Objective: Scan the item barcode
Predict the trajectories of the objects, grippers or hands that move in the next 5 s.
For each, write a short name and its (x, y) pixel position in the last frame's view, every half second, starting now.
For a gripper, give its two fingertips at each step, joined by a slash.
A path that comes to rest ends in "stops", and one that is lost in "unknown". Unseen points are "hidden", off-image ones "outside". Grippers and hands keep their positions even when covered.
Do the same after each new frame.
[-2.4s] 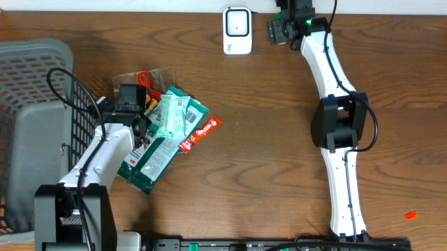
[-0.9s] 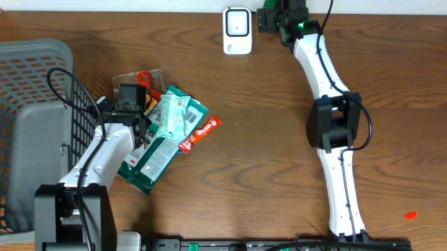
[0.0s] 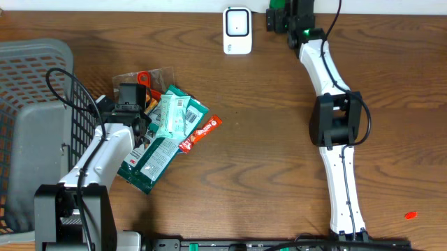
robot's right gripper: (269, 12)/(297, 9) (266, 24)/(291, 20) (265, 20)/(292, 16) (268, 13)/(294, 8) (270, 12)/(293, 7) (272, 16)/(290, 13) (272, 18)/(289, 15) (273, 24)/(289, 20) (281, 2)/(287, 0) (259, 15)/(289, 6) outside

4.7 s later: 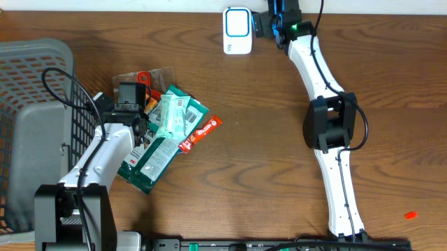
robot's right gripper: (259, 18)/(287, 10) outside (269, 11)/(294, 9) (271, 8)/(293, 7) (273, 9)/(290, 8) (272, 10)/(289, 9) (273, 10)/(291, 8) outside (260, 5)/outside outside (256, 6)/outside

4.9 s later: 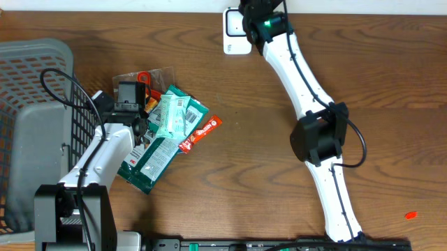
green-lidded jar: hidden (256, 7) (249, 12) (248, 8) (245, 8) (244, 8) (244, 7) (244, 6) (244, 7) (241, 8) (234, 9)
robot's right gripper: outside (248, 13)/outside (243, 17)/(253, 2) (242, 13)/outside (238, 14)/outside (238, 14)/outside (239, 9)/outside (240, 10)/outside (241, 17)/(249, 1) (237, 8)/outside (241, 12)/outside

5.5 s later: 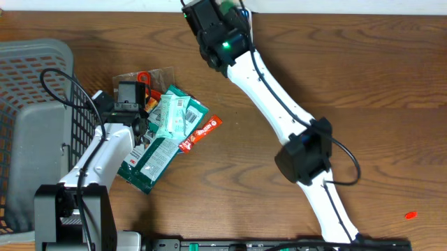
green-lidded jar: (228, 9) (225, 65) (234, 93) (233, 92) (261, 77) (363, 66) (441, 63) hidden hidden hidden hidden
robot's right gripper: (222, 30)/(240, 18) (214, 71)/(235, 65) (224, 94)/(242, 88) (222, 92)/(240, 86) (251, 75)/(271, 72) (359, 47)/(381, 51) outside outside outside outside outside

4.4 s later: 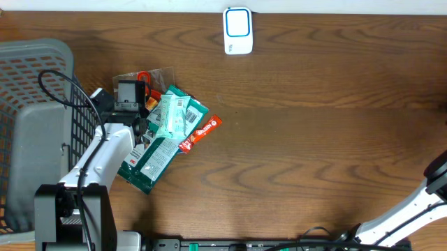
red coffee sachet: (200, 134) (200, 134) (200, 134) (200, 134) (200, 134) (200, 134) (200, 134) (200, 134) (202, 133) (208, 132) (210, 131)
robot's left gripper: (110, 120)/(131, 99) (110, 120)/(131, 99) (110, 121)/(131, 100) (110, 121)/(131, 100) (107, 119)/(129, 98) (92, 114)/(120, 95) (97, 117)/(124, 98) (104, 118)/(130, 101) stops
robot's right gripper: outside outside outside outside (378, 29)/(413, 36) (245, 72)/(272, 69) (193, 109)/(213, 110) (179, 125)/(195, 127) (170, 127)/(188, 127) (172, 132)/(188, 133) (168, 128)/(182, 130)

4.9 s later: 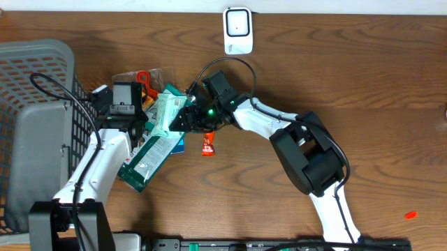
mint green wipes packet: (168, 115) (167, 115) (164, 116) (163, 116) (163, 116) (175, 121) (183, 124) (185, 125) (185, 125) (188, 126) (190, 128)
robot's left gripper: (104, 118)/(130, 101) (104, 118)/(130, 101) (104, 118)/(130, 101) (104, 118)/(130, 101) (104, 118)/(130, 101) (104, 118)/(130, 101) (107, 118)/(133, 101) (123, 119)/(149, 104) (146, 124)/(169, 108) (164, 120)/(179, 107) (178, 114)/(182, 110)
robot's right gripper: (170, 129)/(184, 131) (167, 126)/(178, 128) (164, 130)/(174, 131) (172, 132)/(172, 132) (172, 132)/(172, 132) (182, 127)/(182, 127) (200, 128)/(200, 128) (190, 135)/(201, 130) (193, 138)/(203, 133) (194, 138)/(203, 133) (199, 137)/(203, 134)

